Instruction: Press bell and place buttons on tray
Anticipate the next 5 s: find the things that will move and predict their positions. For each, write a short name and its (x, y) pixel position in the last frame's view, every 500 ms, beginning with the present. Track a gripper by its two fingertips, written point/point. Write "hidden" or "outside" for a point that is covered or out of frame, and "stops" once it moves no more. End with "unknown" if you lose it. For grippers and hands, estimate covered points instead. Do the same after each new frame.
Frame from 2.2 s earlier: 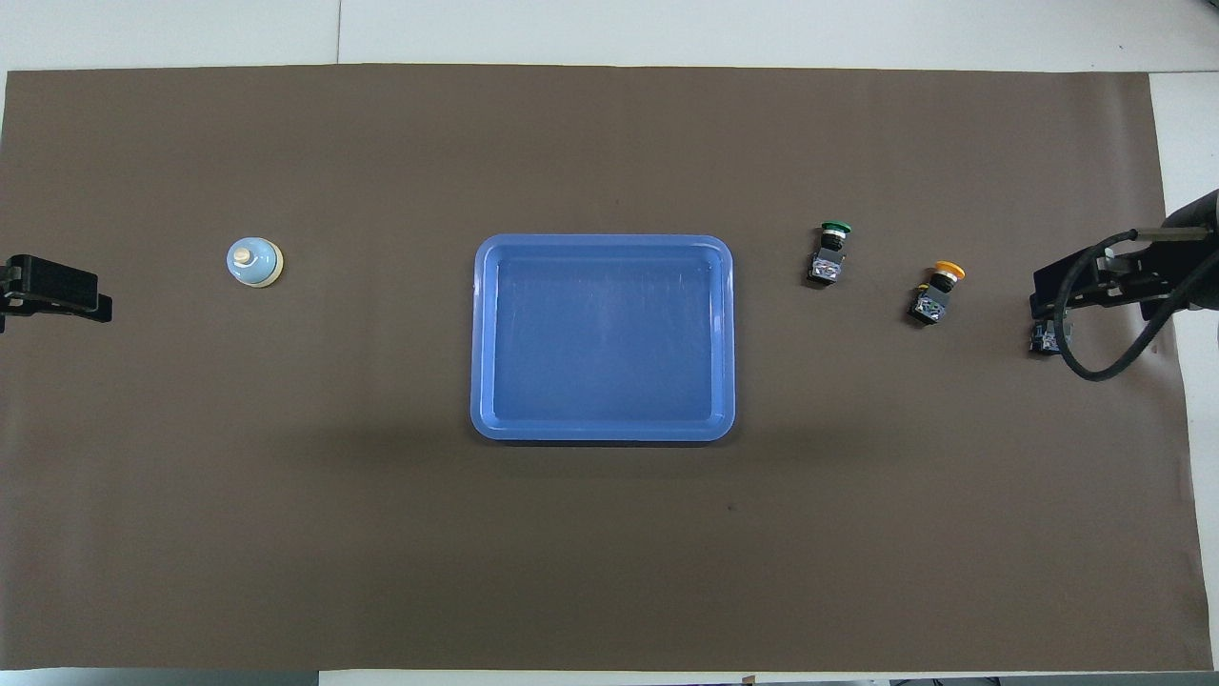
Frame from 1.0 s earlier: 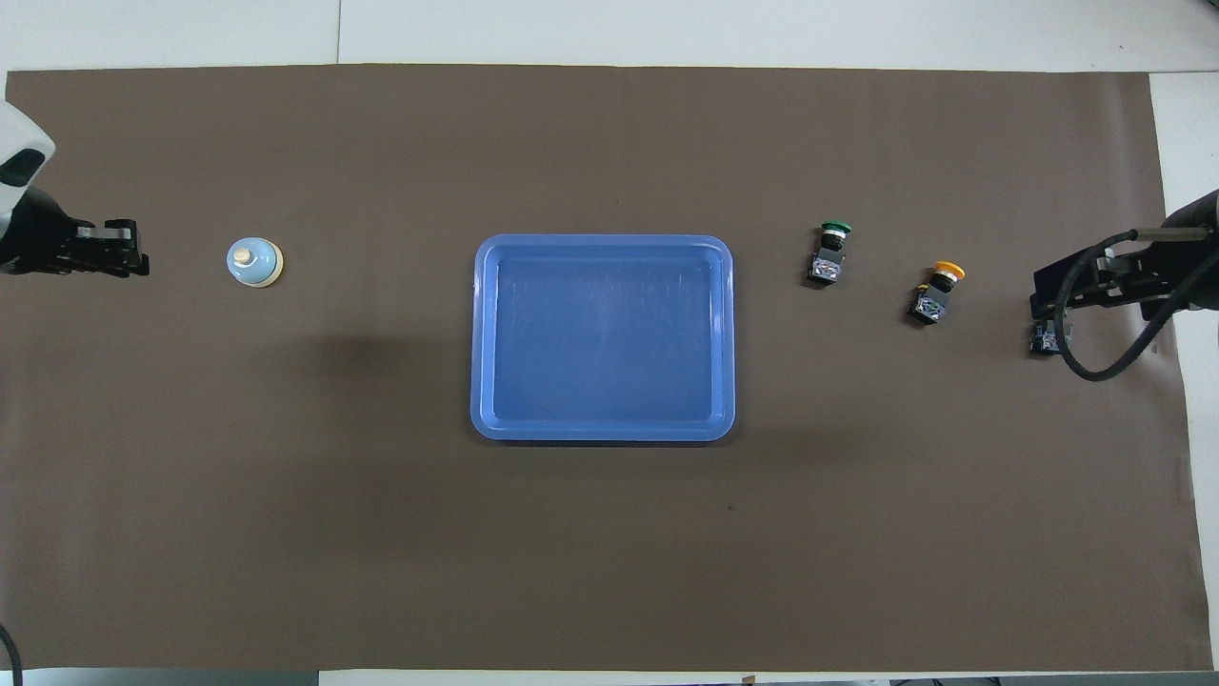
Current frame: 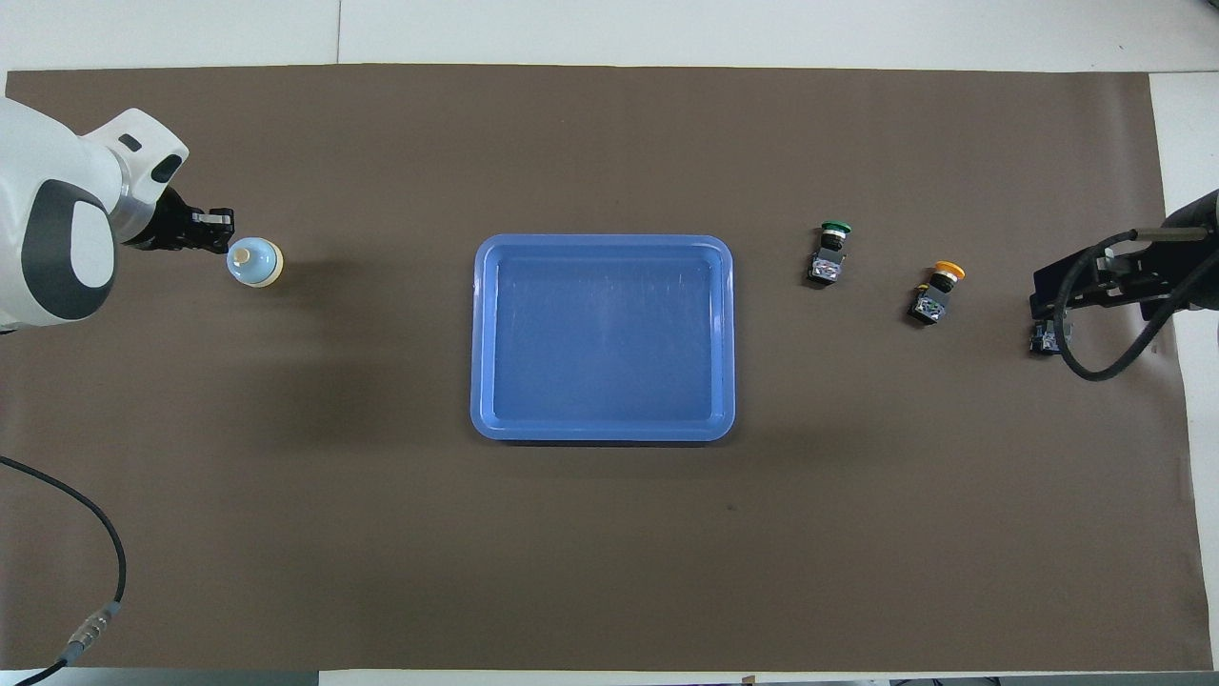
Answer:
robot's left gripper: (230, 252)/(229, 252) (243, 262)/(242, 262) (242, 263)/(242, 263) (207, 257)/(150, 265) (139, 283)/(45, 296) (117, 296)/(17, 309) (118, 298)/(18, 311) (124, 314)/(25, 326) stops
robot's right gripper: (1143, 311)/(1039, 310) (1143, 311)/(1039, 310) (1143, 311)/(1039, 310) (1143, 311)/(1039, 310) (1143, 311)/(1039, 310) (1143, 316)/(1039, 315) (1145, 317)/(1040, 316) (1061, 309)/(969, 298) (939, 296)/(864, 278) (878, 285)/(812, 268) (862, 278)/(799, 262)

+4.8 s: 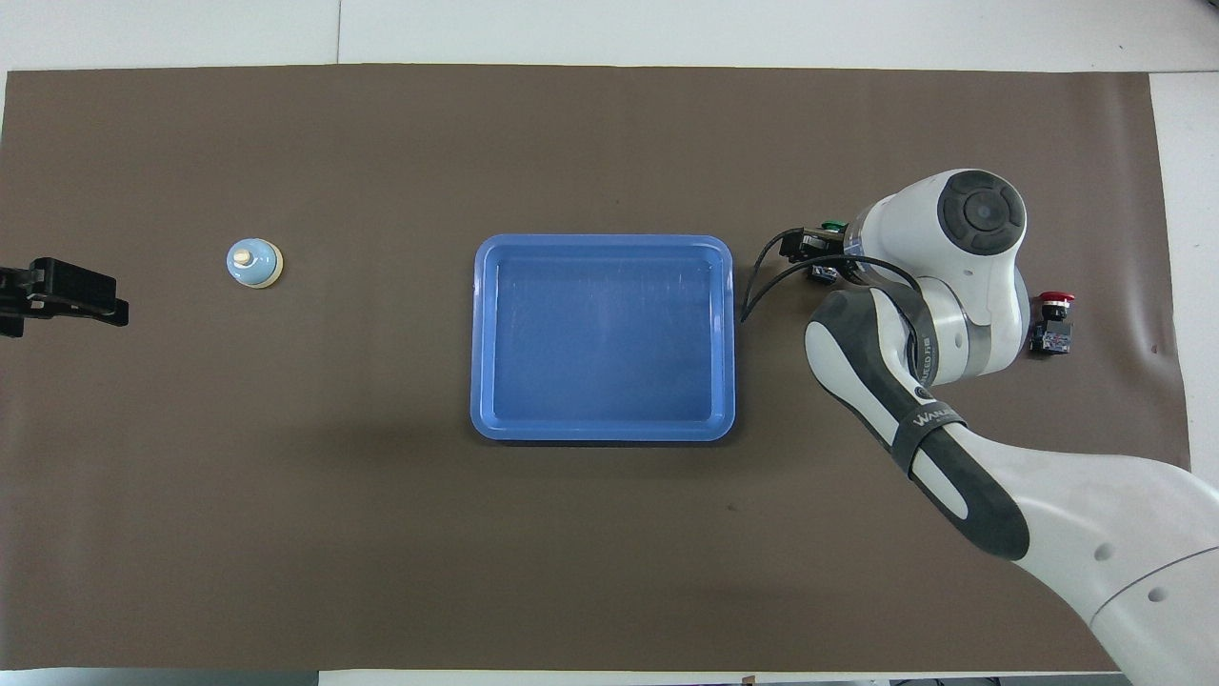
green push button: (829, 253) (829, 253) (829, 248) hidden hidden hidden hidden (670, 345) stops
robot's right gripper: (861, 279)/(798, 263) (852, 277)/(806, 265) (843, 272)/(815, 265) (770, 277)/(739, 274) (707, 326)/(677, 326) (689, 361)/(661, 361) (700, 360)/(644, 353) (813, 290)/(743, 267) (969, 275)/(901, 246) (974, 303)/(912, 276) (951, 314)/(907, 295)

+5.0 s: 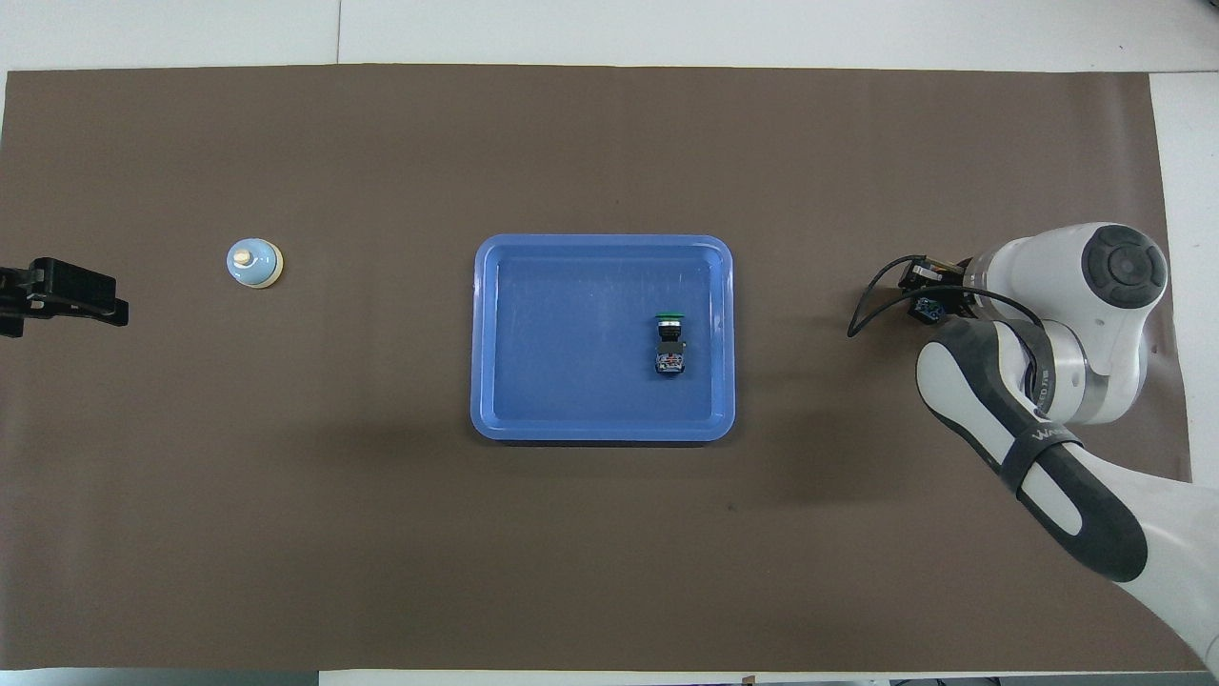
yellow push button: (935, 293) (924, 270) hidden hidden hidden hidden (608, 373) stops
robot's right gripper: (949, 314)/(908, 295) (933, 292)/(905, 282) (794, 264)/(760, 256) (633, 329)/(602, 327) (626, 372)/(598, 372) (639, 381)/(585, 379) (767, 301)/(693, 281) (965, 258)/(886, 235) (1129, 280)/(1051, 265) (1128, 313)/(1056, 297) (1092, 331)/(1025, 316)

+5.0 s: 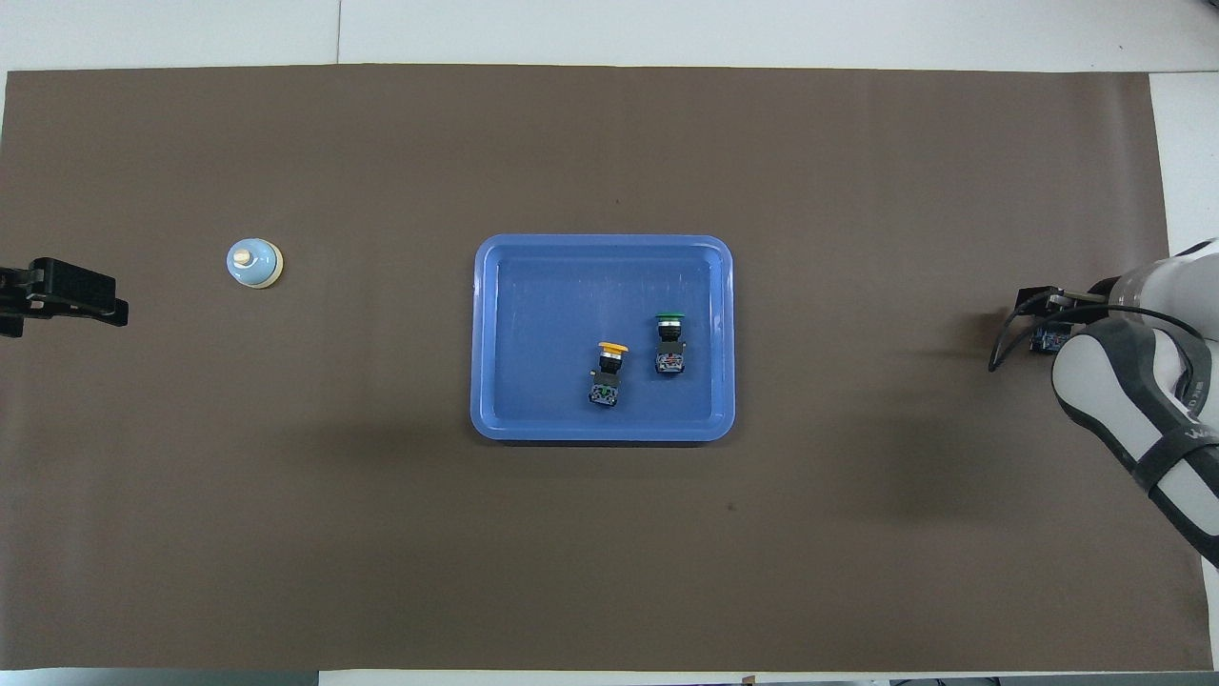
red push button: (1051, 324) (1049, 323) (1039, 310) (922, 285) (779, 266) hidden hidden hidden hidden (533, 349) (533, 349)
robot's right gripper: (1094, 330)/(1026, 314) (1074, 335)/(1025, 324) (1054, 321)/(1024, 316) (969, 263)/(937, 258) (761, 288)/(729, 283) (618, 306)/(588, 301) (568, 342)/(539, 339) (554, 355)/(527, 352) (596, 336)/(532, 318) (786, 242)/(712, 213) (1023, 216)/(935, 206)

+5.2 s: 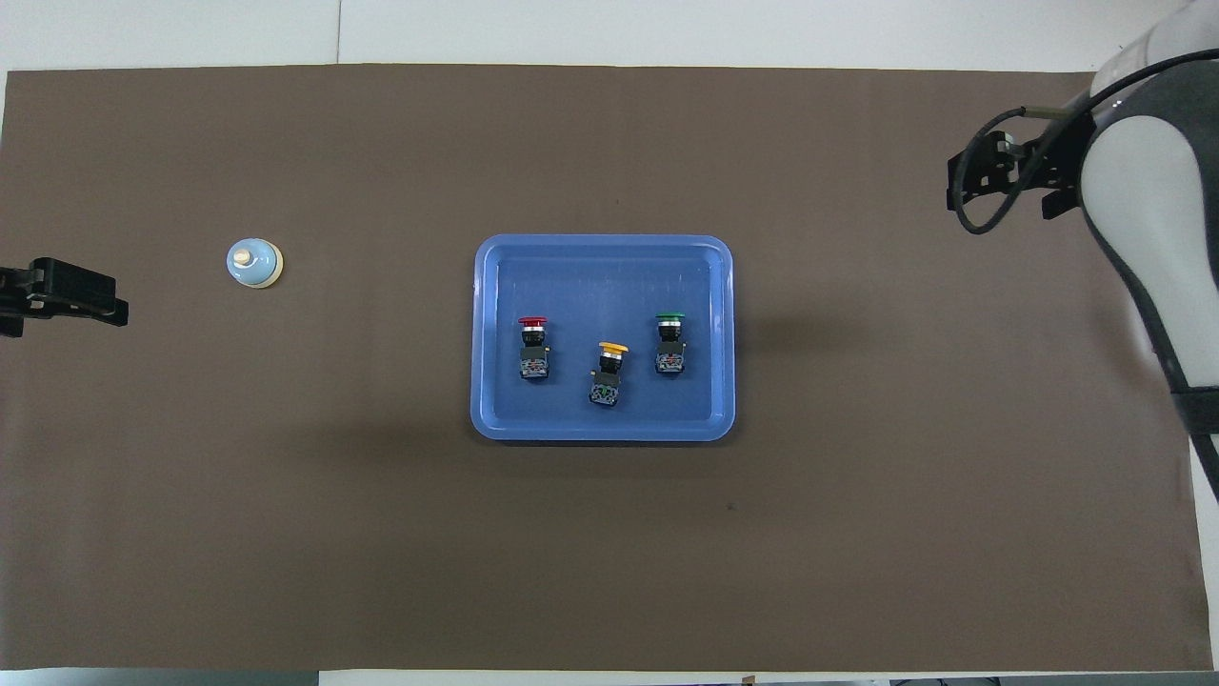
robot's left gripper: (121, 314)/(21, 326) (121, 314)/(21, 326) (121, 314)/(22, 326) (121, 314)/(22, 326) (121, 314)/(22, 326) (121, 303)/(22, 317) (151, 271)/(138, 274) (216, 244)/(216, 244) (227, 239)/(226, 239) (236, 254)/(236, 254) (234, 256)/(234, 256)
robot's right gripper: (1072, 217)/(981, 211) (1158, 295)/(1056, 290) (1159, 327)/(1057, 324) (1199, 313)/(1089, 313) stops

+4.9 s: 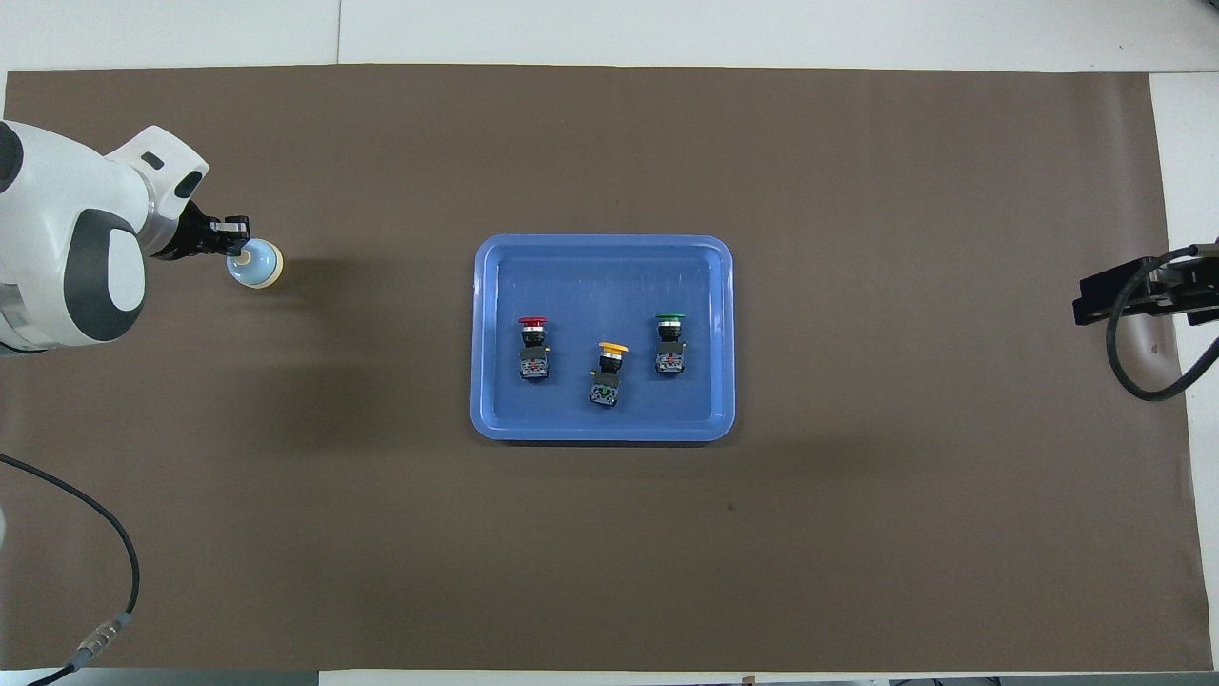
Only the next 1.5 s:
robot's left gripper: (236, 254)/(235, 254) (187, 248)/(172, 250) (113, 270)/(22, 284) (80, 306)/outside

